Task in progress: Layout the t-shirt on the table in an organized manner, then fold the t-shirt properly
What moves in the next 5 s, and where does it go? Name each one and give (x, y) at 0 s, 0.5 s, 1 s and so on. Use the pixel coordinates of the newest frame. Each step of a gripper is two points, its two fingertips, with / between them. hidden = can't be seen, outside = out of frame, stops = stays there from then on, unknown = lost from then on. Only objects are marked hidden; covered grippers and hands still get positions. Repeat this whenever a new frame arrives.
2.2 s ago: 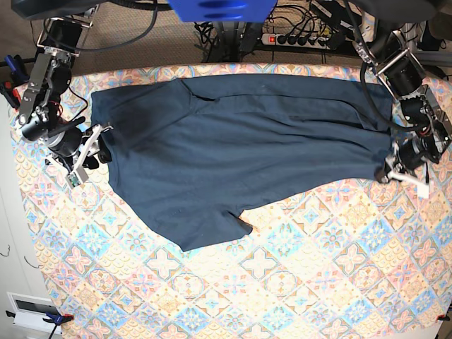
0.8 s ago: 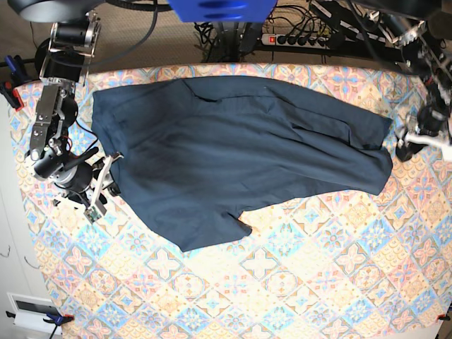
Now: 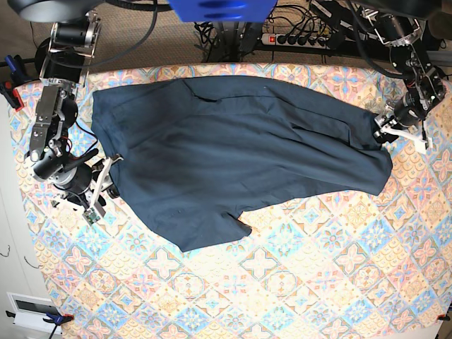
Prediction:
dark blue t-shirt: (225, 150) (230, 149) (239, 146) stops
robot's left gripper: (387, 123)/(372, 133) (379, 105)/(378, 106) (388, 85)/(388, 85) (395, 82)/(383, 90) (424, 113)/(413, 128) (416, 152)/(409, 173) (396, 167)/(389, 192) (382, 179)/(381, 183) (375, 191)/(370, 197) (389, 190)/(379, 202) (388, 192)/(382, 198)
robot's right gripper: (115, 187)/(104, 194) (114, 187)/(103, 193) (115, 186)/(104, 193) (117, 186)/(106, 193) (117, 186)/(106, 193) (116, 187)/(105, 194) (116, 187)/(105, 194) (116, 187)/(105, 194) (116, 187)/(105, 194) (118, 178)/(108, 184) (148, 210)/(139, 215)

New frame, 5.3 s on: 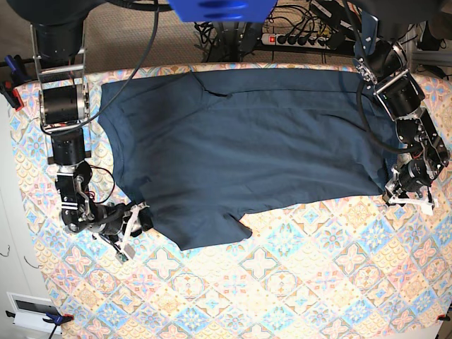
dark blue t-shirt: (239, 145) (239, 145) (239, 145) (239, 145) (239, 145) (239, 145) (239, 145) (237, 150) (232, 162) (232, 152) (232, 147)
robot's left gripper: (388, 193)/(383, 198) (386, 192)/(386, 193) (385, 183)/(385, 183) (385, 183)/(385, 184) (385, 183)/(384, 184) (385, 183)/(384, 184) (384, 184)/(384, 184) (382, 196)/(382, 196) (376, 208)/(376, 208) (381, 196)/(381, 197) (380, 170)/(379, 170)
robot's right gripper: (148, 216)/(139, 220) (168, 222)/(159, 229) (170, 212)/(157, 221) (166, 215)/(152, 222) (160, 223)/(145, 229) (156, 211)/(141, 217) (153, 213)/(152, 214) (136, 211)/(135, 211) (116, 227)/(115, 227) (105, 206)/(104, 206) (95, 185)/(94, 186)

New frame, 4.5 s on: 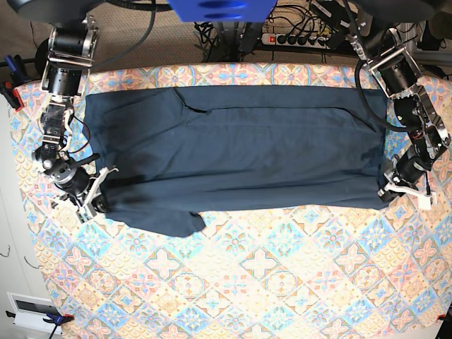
dark blue t-shirt: (232, 152) (232, 147) (231, 143) (230, 138) (230, 134) stops
robot's left gripper: (381, 196)/(381, 197) (380, 170)/(379, 170) (387, 176)/(386, 177) (387, 156)/(387, 157) (386, 140)/(385, 140) (375, 128)/(371, 129) (419, 147)/(402, 158) (393, 175)/(376, 186) (384, 172)/(366, 183) stops
robot's right gripper: (105, 206)/(104, 206) (95, 185)/(94, 186) (96, 183)/(95, 183) (93, 171)/(92, 171) (96, 156)/(96, 156) (94, 147)/(91, 149) (77, 163)/(67, 169) (102, 201)/(90, 209) (113, 173)/(96, 186) (127, 194)/(109, 203) (126, 184)/(110, 189)

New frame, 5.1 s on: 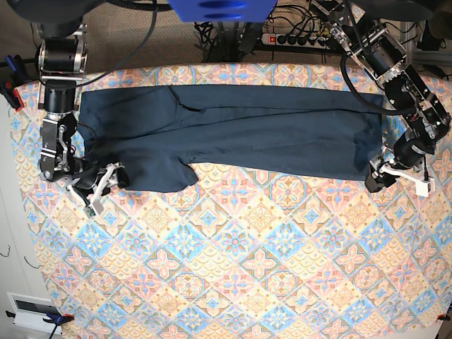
dark blue t-shirt: (227, 132) (227, 132) (228, 132) (230, 130) (230, 130) (231, 129) (231, 129) (234, 129) (244, 130) (258, 135) (249, 137)
robot's left gripper: (383, 172)/(366, 183) (383, 172)/(366, 183) (384, 172)/(366, 182) (383, 172)/(366, 183) (383, 172)/(366, 183) (398, 153)/(377, 158) (384, 139)/(365, 145) (359, 138)/(341, 143) (367, 138)/(365, 139) (392, 155)/(390, 156) (332, 149)/(330, 149)
robot's right gripper: (126, 179)/(110, 185) (132, 175)/(125, 179) (144, 181)/(144, 181) (142, 146)/(141, 146) (135, 110)/(134, 111) (117, 125)/(106, 136) (118, 125)/(107, 136) (118, 125)/(107, 137) (115, 128)/(103, 140) (117, 130)/(105, 141) (115, 140)/(103, 151)

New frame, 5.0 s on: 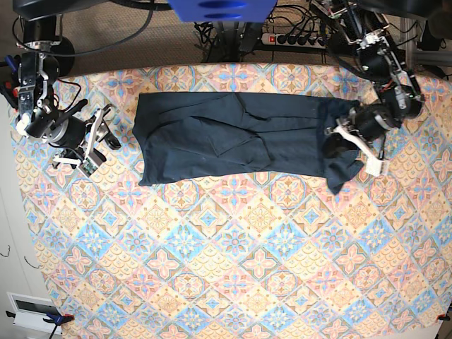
robot's left gripper: (328, 148)/(325, 148) (297, 139)/(293, 139) (309, 142)/(294, 141) (307, 145)/(292, 146) (273, 179)/(257, 178) (281, 138)/(266, 134) (258, 125)/(240, 118) (257, 142)/(257, 142) (272, 146)/(272, 146) (295, 148)/(290, 148) (296, 148)/(291, 148)
robot's right gripper: (115, 140)/(103, 151) (106, 144)/(94, 155) (106, 144)/(94, 155) (107, 144)/(95, 154) (107, 143)/(95, 153) (107, 143)/(95, 153) (111, 142)/(99, 152) (110, 143)/(98, 154) (120, 134)/(108, 145) (141, 133)/(122, 144) (150, 135)/(134, 139)

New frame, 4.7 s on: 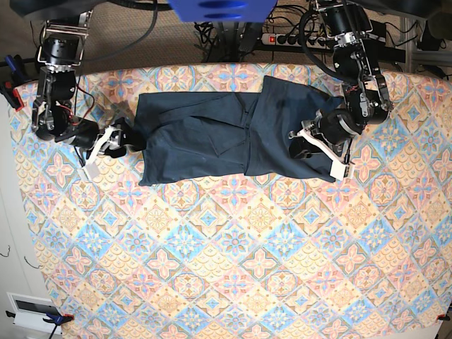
dark blue t-shirt: (239, 133) (239, 133) (242, 132) (214, 140) (217, 143) (220, 147) (225, 147) (232, 145) (234, 144) (232, 144) (228, 148)
robot's left gripper: (296, 148)/(291, 148) (296, 149)/(291, 149) (300, 150)/(295, 150) (308, 152)/(303, 152) (313, 150)/(307, 151) (315, 142)/(310, 143) (315, 143)/(309, 144) (314, 143)/(309, 144) (308, 149)/(303, 150) (291, 163)/(272, 172) (250, 196)/(250, 196)
robot's right gripper: (144, 138)/(126, 145) (171, 131)/(156, 136) (179, 126)/(171, 129) (135, 146)/(134, 146) (102, 168)/(101, 169) (184, 153)/(183, 154) (242, 153)/(240, 156) (268, 141)/(260, 162) (212, 172)/(200, 190) (200, 164)/(186, 180) (201, 165)/(187, 181)

